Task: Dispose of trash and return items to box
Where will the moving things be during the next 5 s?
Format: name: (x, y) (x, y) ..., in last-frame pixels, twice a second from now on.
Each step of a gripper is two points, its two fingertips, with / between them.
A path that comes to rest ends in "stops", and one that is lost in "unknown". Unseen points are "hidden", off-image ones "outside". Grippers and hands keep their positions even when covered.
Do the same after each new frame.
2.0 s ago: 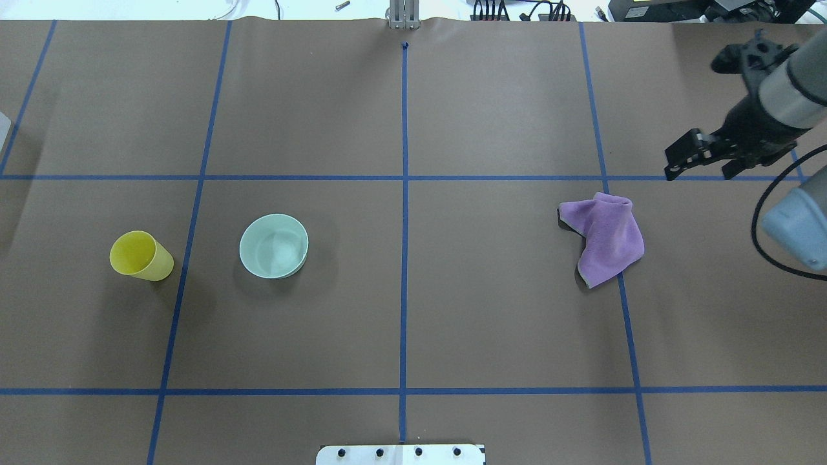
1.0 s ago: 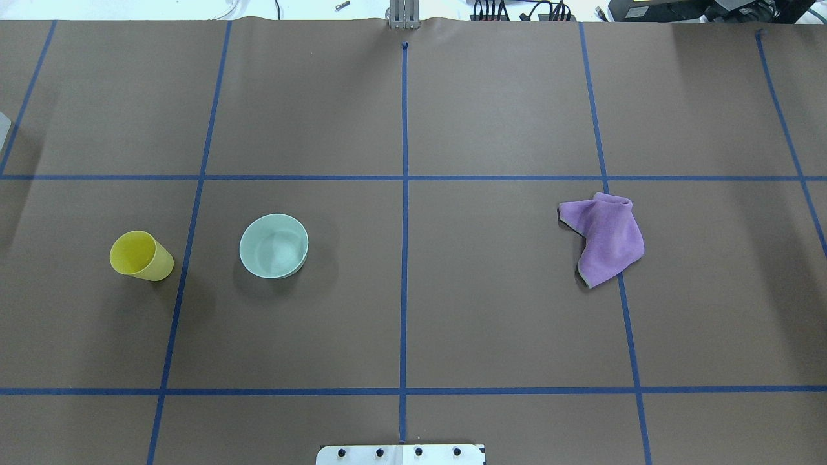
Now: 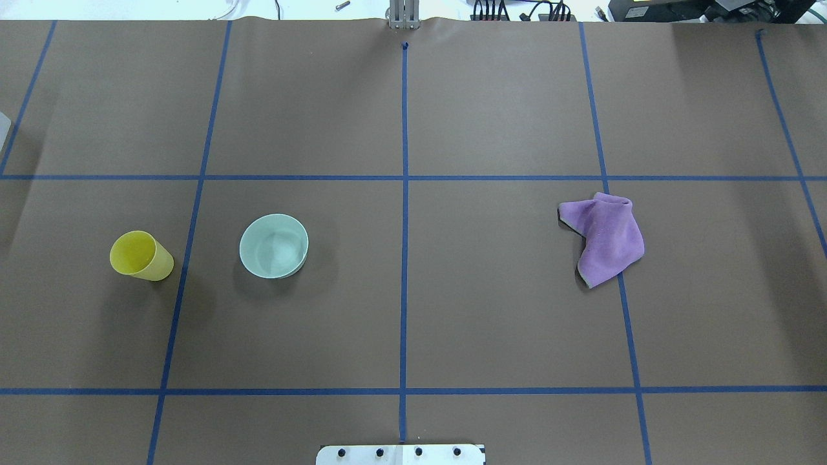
yellow cup: (141, 256) (141, 256) (141, 256) (141, 256) (141, 256) (104, 232) (56, 200) hidden hidden hidden hidden
robot's left gripper: outside outside/(49, 176) (51, 209)/(103, 213) (87, 238)/(135, 244) (98, 245)/(133, 249) (118, 249)/(119, 249) (28, 196)/(29, 196) outside outside outside outside
robot's right gripper: outside outside outside outside outside outside outside outside (753, 209)/(804, 210) (685, 239)/(734, 241) (647, 262)/(696, 262)

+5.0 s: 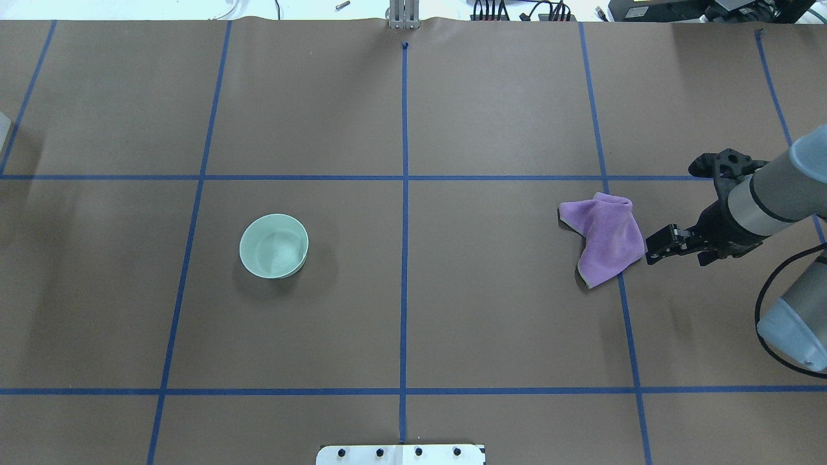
purple cloth: (605, 238) (605, 238) (605, 238) (606, 238) (658, 218) (744, 184) hidden hidden hidden hidden hidden
robot's left gripper: outside outside outside outside outside/(33, 81) (123, 150)/(169, 137) (198, 213)/(244, 203) (223, 243)/(266, 235) (247, 250)/(259, 248) (202, 197)/(202, 197) (172, 185)/(172, 185)
robot's right gripper: (650, 261)/(699, 261) (606, 239)/(653, 239) (601, 211)/(647, 212) (613, 213)/(633, 214) (635, 198)/(637, 198) (746, 159)/(748, 160) outside outside outside outside outside

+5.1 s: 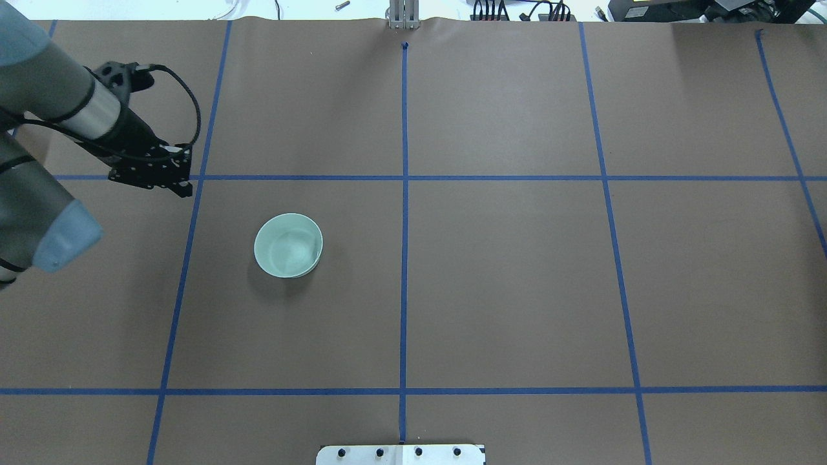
mint green bowl: (288, 245) (288, 245) (288, 245) (287, 235) (280, 212) (114, 170) (3, 142) hidden hidden hidden hidden
robot's left gripper: (186, 192)/(187, 192) (220, 233)/(256, 228) (234, 240)/(276, 235) (259, 251)/(272, 249) (250, 222)/(252, 222) (99, 174)/(101, 174) outside outside outside outside outside

